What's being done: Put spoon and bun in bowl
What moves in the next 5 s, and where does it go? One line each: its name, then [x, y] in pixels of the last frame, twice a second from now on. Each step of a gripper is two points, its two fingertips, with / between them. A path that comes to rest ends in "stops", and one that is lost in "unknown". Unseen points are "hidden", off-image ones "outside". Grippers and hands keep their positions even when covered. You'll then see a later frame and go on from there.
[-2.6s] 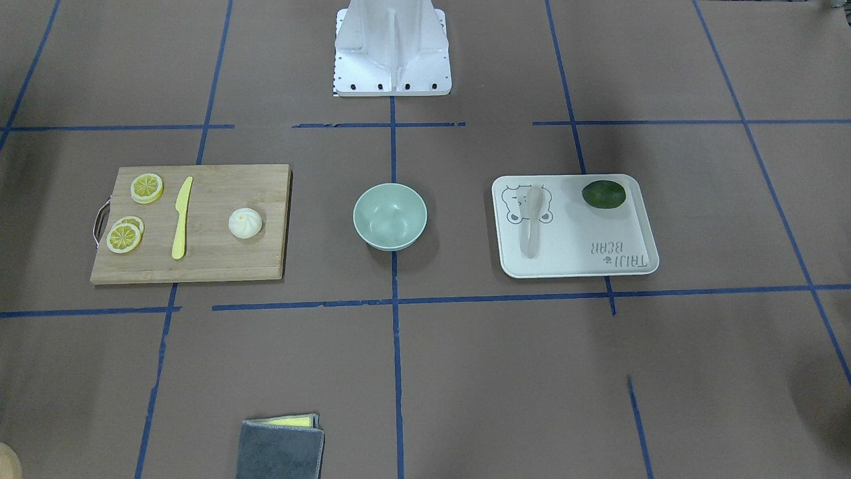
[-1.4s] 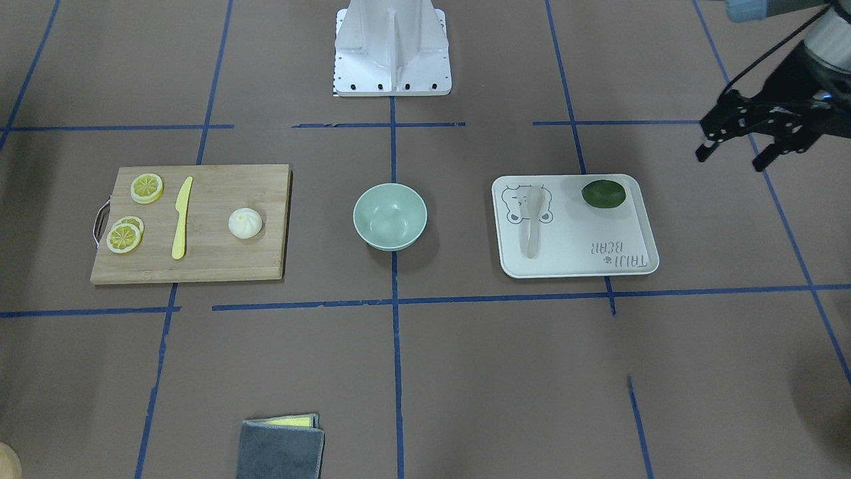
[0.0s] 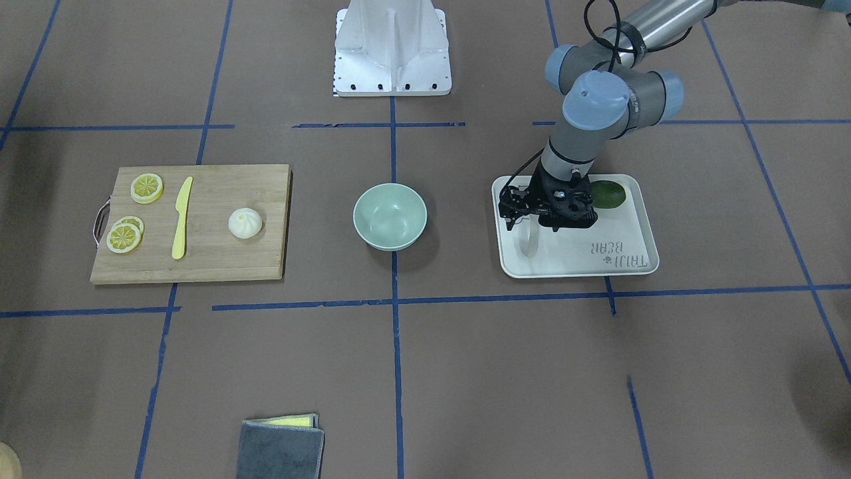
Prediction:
white spoon: [532, 218] [532, 218] [532, 218] [533, 218] [539, 215] [542, 213] [522, 211] [502, 209] [459, 211] [425, 213] [404, 212]
robot's left gripper: [553, 231]/[511, 230] [558, 232]/[516, 232] [558, 232]/[518, 231] [551, 231]/[518, 230] [537, 231]/[529, 231] [544, 218]/[535, 218] [538, 205]/[529, 205] [503, 212]/[493, 212] [464, 223]/[455, 223] [421, 215]/[412, 215] [405, 217]/[395, 217]
robot's right gripper: outside outside outside outside outside outside [47, 208]/outside [184, 204]/[134, 208] [235, 199]/[186, 204] [262, 207]/[214, 211] [265, 213]/[218, 215]

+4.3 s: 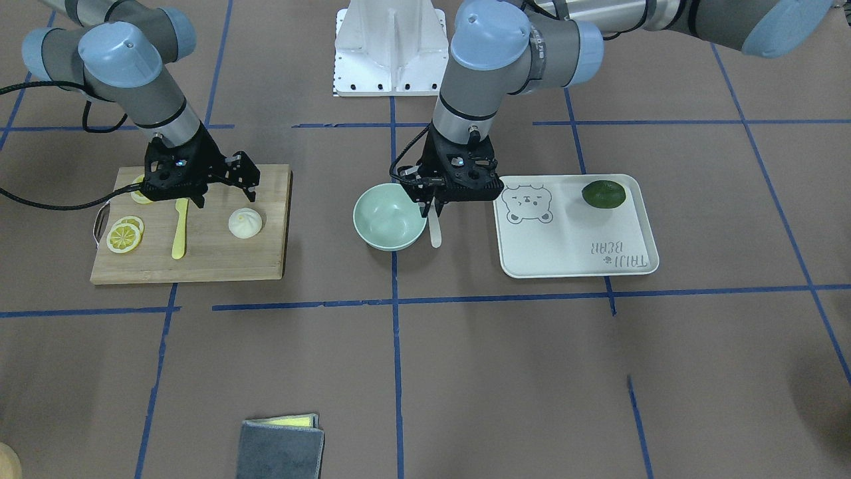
white spoon: [433, 213] [413, 212] [401, 212] [399, 212] [393, 213] [391, 217] [393, 226] [396, 234] stops
white bun: [245, 222] [245, 222] [244, 223] [243, 223] [234, 227] [225, 226] [218, 220] [212, 214] [236, 209] [262, 205] [312, 208]
robot's left gripper: [436, 218]/[426, 218] [409, 216]/[400, 217] [402, 215]/[393, 216] [400, 214]/[391, 214] [395, 217]/[386, 217] [385, 214]/[376, 215] [384, 226]/[376, 226] [400, 236]/[390, 236] [425, 217]/[378, 215] [457, 218]/[405, 214] [543, 225]/[485, 218]
robot's right gripper: [250, 201]/[202, 207] [266, 210]/[219, 214] [262, 217]/[217, 219] [256, 223]/[222, 224] [239, 227]/[232, 227] [220, 223]/[212, 223] [212, 215]/[207, 215] [213, 211]/[208, 211] [216, 211]/[211, 211] [258, 203]/[253, 204] [319, 201]/[314, 201]

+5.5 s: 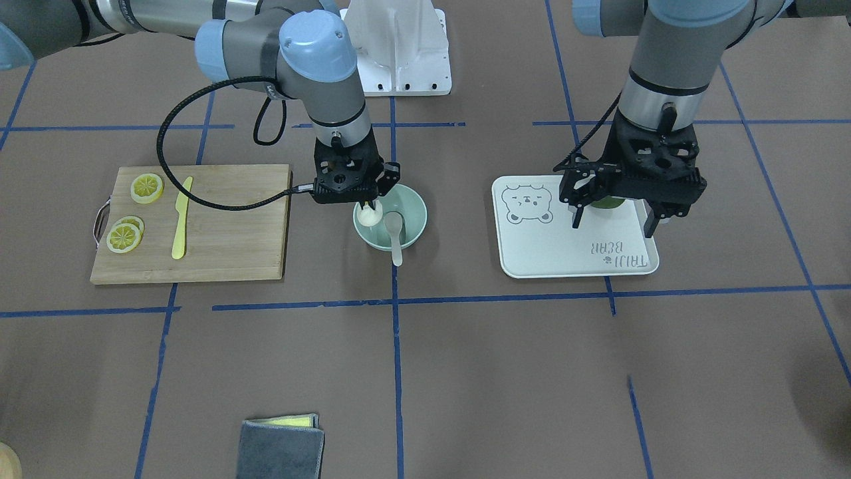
white bun: [370, 213] [377, 212] [384, 212] [386, 212] [386, 212] [389, 212] stops
robot's left gripper: [643, 235]/[577, 226] [678, 234]/[609, 224] [687, 234]/[617, 225] [692, 235]/[623, 226] [773, 234]/[700, 221] outside/[815, 209] outside outside outside outside outside
robot's right gripper: [370, 210]/[365, 210] [388, 204]/[376, 205] [410, 199]/[364, 200] [412, 199]/[362, 199] [337, 201]/[282, 200] [182, 208]/[117, 211] [8, 207]/outside outside outside outside outside

